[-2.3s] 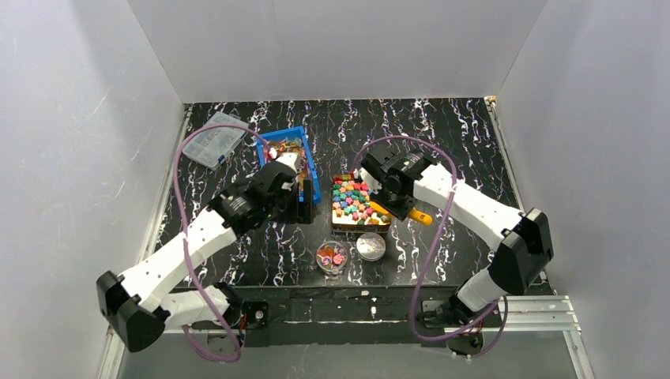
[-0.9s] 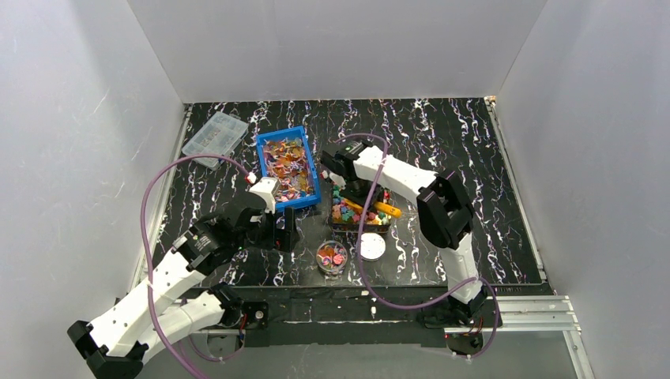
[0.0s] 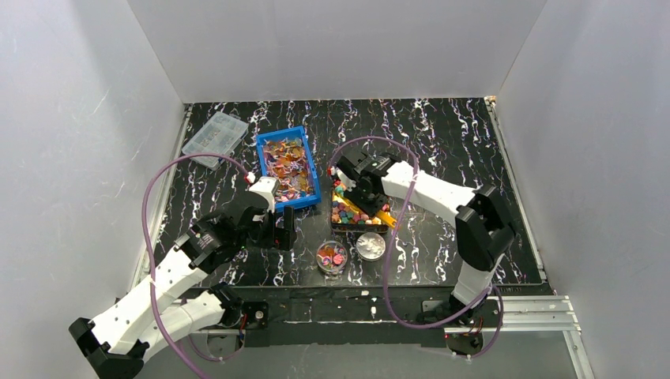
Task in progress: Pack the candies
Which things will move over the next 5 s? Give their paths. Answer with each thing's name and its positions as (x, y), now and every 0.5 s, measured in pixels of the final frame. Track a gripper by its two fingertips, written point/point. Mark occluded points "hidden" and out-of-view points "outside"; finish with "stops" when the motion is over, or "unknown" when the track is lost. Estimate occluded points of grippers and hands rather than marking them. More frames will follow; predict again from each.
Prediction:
orange plastic scoop: (362, 206) (372, 210) (363, 230) (359, 253) (353, 268) (352, 268) (353, 269) (353, 270) (355, 271) (359, 269) (364, 266)
robot's left gripper: (269, 228)/(296, 235) (265, 227)/(293, 234) (265, 227)/(293, 234) (260, 229)/(289, 237) (260, 231)/(289, 240) (259, 231)/(288, 239) (256, 230)/(285, 239) stops
robot's right gripper: (371, 216)/(377, 209) (376, 220)/(383, 214) (368, 241)/(375, 234) (370, 273)/(375, 265) (372, 281)/(378, 272) (364, 280)/(370, 272) (363, 283)/(370, 275) stops

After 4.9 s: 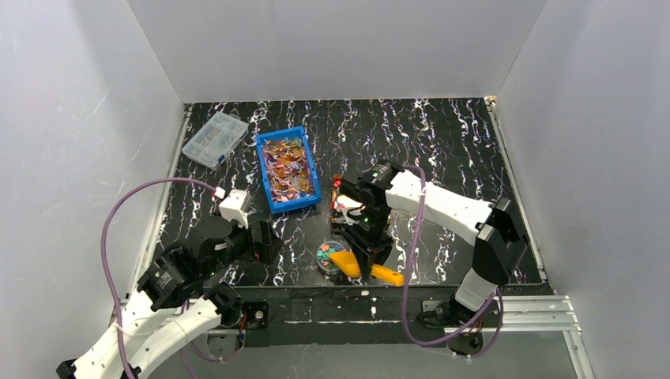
orange plastic scoop: (362, 268) (369, 262) (357, 258) (351, 254) (356, 251) (358, 246) (363, 237) (376, 218) (381, 206) (374, 205) (368, 208)
robot's left gripper: (255, 231)/(284, 240) (268, 235)/(295, 244) (281, 241)/(306, 247) (288, 240)/(314, 244) (292, 238)/(318, 240) (297, 234)/(322, 237) (281, 216)/(310, 221) (267, 223)/(296, 229) (271, 234)/(298, 244) stops
robot's right gripper: (365, 279)/(372, 276) (372, 274)/(378, 269) (363, 271)/(367, 263) (358, 267)/(361, 257) (361, 261)/(364, 250) (363, 257)/(367, 246) (364, 246)/(369, 237) (380, 221)/(386, 213) (388, 209)/(391, 200) stops

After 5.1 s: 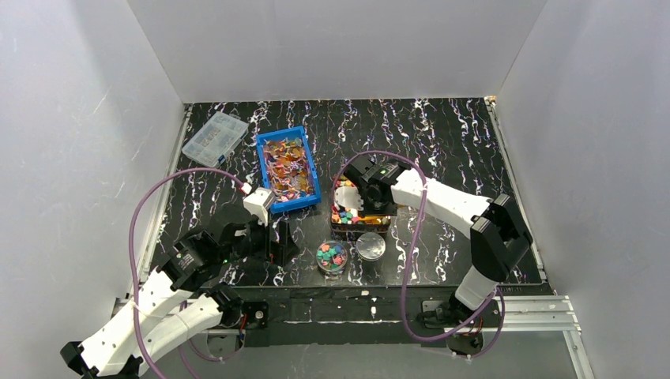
orange plastic scoop: (367, 208) (365, 212) (363, 215) (363, 216) (365, 211) (369, 213) (362, 223) (364, 245) (368, 264) (363, 272) (361, 276)
robot's right gripper: (390, 212)/(390, 203) (379, 217)/(379, 209) (371, 222)/(371, 214) (370, 222)/(371, 214) (373, 218)/(375, 210) (375, 223)/(378, 215) (367, 237)/(372, 229) (370, 259)/(376, 251) (372, 279)/(378, 271) (366, 284)/(373, 277) (364, 288)/(371, 281)

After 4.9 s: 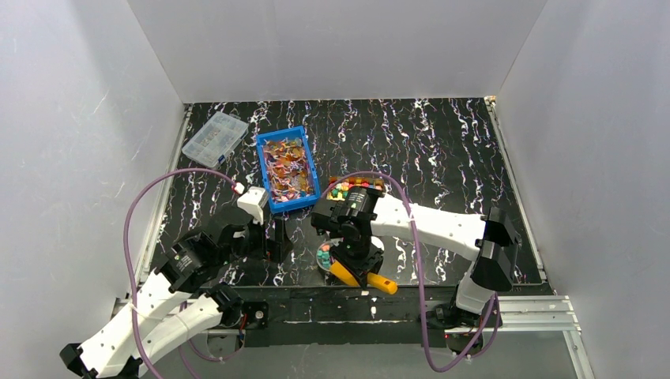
orange plastic scoop: (360, 277) (363, 271) (377, 248) (401, 214) (439, 193) stops
robot's right gripper: (364, 288)/(371, 281) (366, 281)/(374, 274) (377, 252)/(386, 248) (398, 216)/(408, 214) (424, 202)/(433, 201) (436, 199)/(444, 200) (433, 194)/(442, 196) (427, 189)/(450, 194) (410, 190)/(439, 194) (376, 218)/(405, 215) (366, 245)/(396, 238)

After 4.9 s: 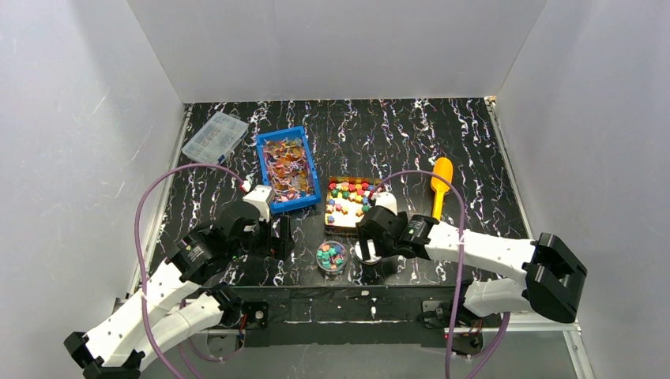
round silver-white jar lid: (369, 249) (370, 250) (371, 250) (371, 250) (368, 254) (356, 256) (343, 258) (335, 259) stops
robot's right gripper: (365, 250)/(394, 244) (357, 253)/(386, 246) (356, 254)/(384, 247) (356, 254)/(383, 247) (358, 259)/(385, 250) (344, 257)/(371, 245) (330, 258)/(356, 244) (323, 261)/(349, 246) (320, 265)/(345, 249) stops

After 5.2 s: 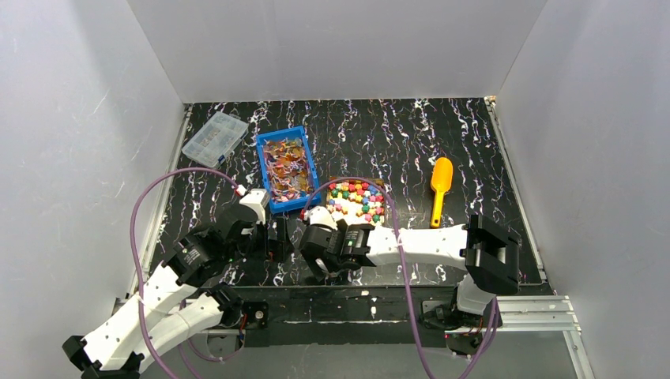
robot's left gripper: (265, 241)/(294, 247) (267, 245)/(295, 249) (267, 245)/(295, 249) (267, 245)/(295, 249) (267, 245)/(296, 249) (269, 244)/(297, 248) (270, 245)/(298, 250) (270, 245)/(298, 250) (270, 246)/(298, 250) (276, 249)/(303, 252) (280, 260)/(306, 262)
robot's right gripper: (319, 268)/(345, 251) (319, 270)/(346, 251) (323, 273)/(350, 255) (320, 273)/(347, 255) (320, 272)/(345, 255) (317, 272)/(343, 254) (318, 273)/(343, 255) (318, 274)/(343, 256) (321, 282)/(346, 264) (332, 297)/(357, 277) (345, 286)/(371, 267)

